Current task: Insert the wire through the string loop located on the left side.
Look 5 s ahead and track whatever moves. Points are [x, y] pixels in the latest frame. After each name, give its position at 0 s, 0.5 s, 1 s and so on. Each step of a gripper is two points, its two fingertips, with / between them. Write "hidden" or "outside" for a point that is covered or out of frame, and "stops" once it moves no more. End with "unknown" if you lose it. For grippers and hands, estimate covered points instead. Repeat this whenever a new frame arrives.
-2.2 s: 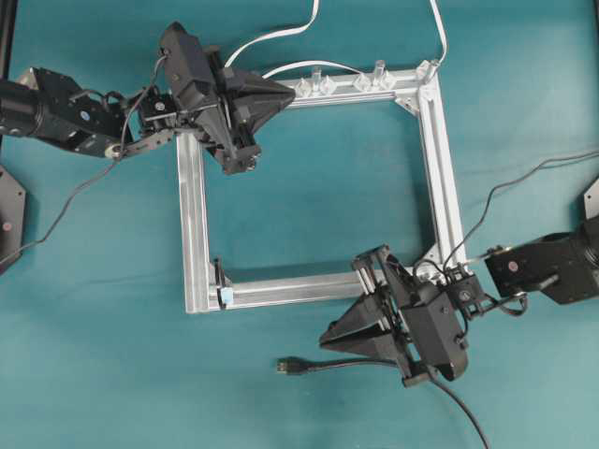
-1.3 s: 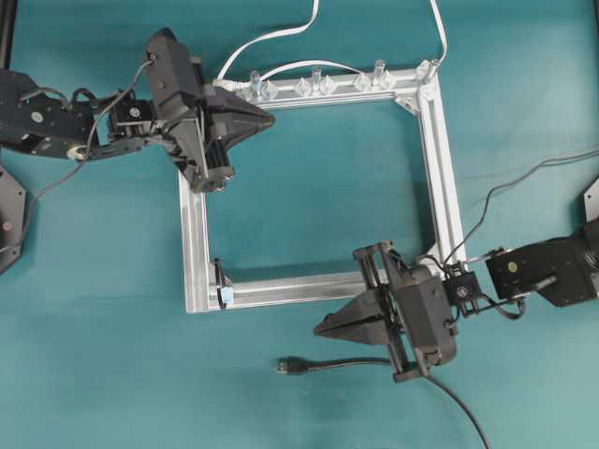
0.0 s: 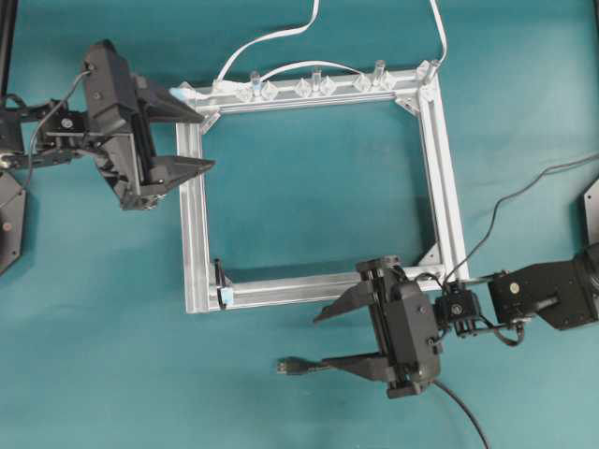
black USB cable: [395, 366] [395, 366] [395, 366] [395, 366] [395, 369] [396, 372] [397, 371] [405, 364] [413, 357] [416, 348] [415, 337]
robot's left gripper: [198, 113]/[213, 171] [189, 118]/[203, 174] [185, 121]/[199, 177] [184, 121]/[199, 177] [184, 121]/[199, 177] [184, 122]/[199, 177] [183, 123]/[199, 177] [182, 124]/[198, 178] [182, 124]/[197, 178] [183, 128]/[198, 183] [184, 133]/[198, 188]
robot's right gripper: [326, 369]/[317, 318] [325, 376]/[320, 325] [316, 388]/[313, 339] [322, 391]/[320, 343] [325, 376]/[324, 356] [326, 371]/[326, 364] [326, 370]/[326, 363] [335, 364]/[334, 357] [337, 357]/[337, 350] [335, 353]/[334, 345] [332, 348]/[331, 340]

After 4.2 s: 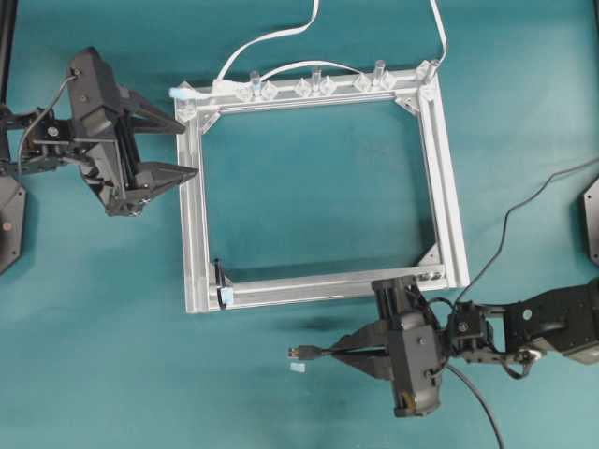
black USB cable: [416, 355] [416, 344] [415, 333] [414, 322] [412, 311] [410, 300] [409, 299] [408, 297] [407, 297] [397, 297] [385, 297]
robot's left gripper: [182, 124]/[197, 178] [184, 132]/[198, 187] [185, 134]/[198, 189] [183, 151]/[193, 208] [165, 154]/[173, 211] [148, 165]/[152, 224] [144, 171]/[147, 230] [144, 172]/[147, 230] [143, 172]/[146, 230] [145, 180]/[145, 239] [144, 190]/[142, 250]
robot's right gripper: [335, 354]/[334, 347] [335, 353]/[334, 345] [328, 336]/[327, 329] [317, 310]/[317, 303] [311, 301]/[311, 294] [305, 285]/[304, 278] [305, 284]/[304, 277] [305, 283]/[304, 276] [304, 282]/[303, 275] [291, 277]/[291, 270] [273, 282]/[272, 274]

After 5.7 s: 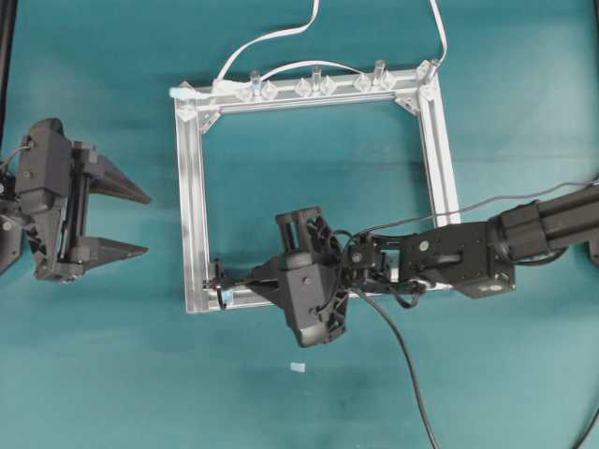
black USB cable: [363, 297] [354, 296] [351, 297] [351, 297] [351, 297] [351, 297] [351, 297] [351, 297] [351, 297] [354, 307] [357, 319]
robot's left gripper: [147, 197]/[143, 258] [151, 205]/[144, 267] [152, 209]/[145, 272] [171, 248]/[162, 309] [203, 265]/[196, 324] [203, 265]/[197, 325] [213, 270]/[207, 327] [209, 289]/[209, 306] stops
robot's right gripper: [247, 285]/[246, 278] [233, 287]/[232, 279] [231, 287]/[230, 280] [230, 288]/[229, 281] [230, 288]/[229, 281] [230, 288]/[229, 281] [230, 288]/[229, 281] [231, 289]/[230, 282] [233, 290]/[232, 283] [234, 295]/[233, 288] [236, 321]/[227, 257]

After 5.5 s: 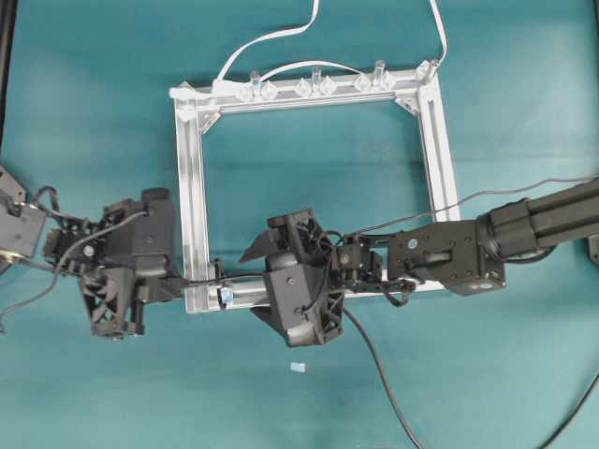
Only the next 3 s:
black USB cable: [360, 331] [360, 368] [359, 397] [355, 394] stops
robot's left gripper: [180, 282]/[179, 299] [156, 286]/[155, 304] [126, 297]/[125, 315] [111, 292]/[110, 309] [112, 292]/[110, 309] [113, 279]/[109, 322] [119, 278]/[115, 329]

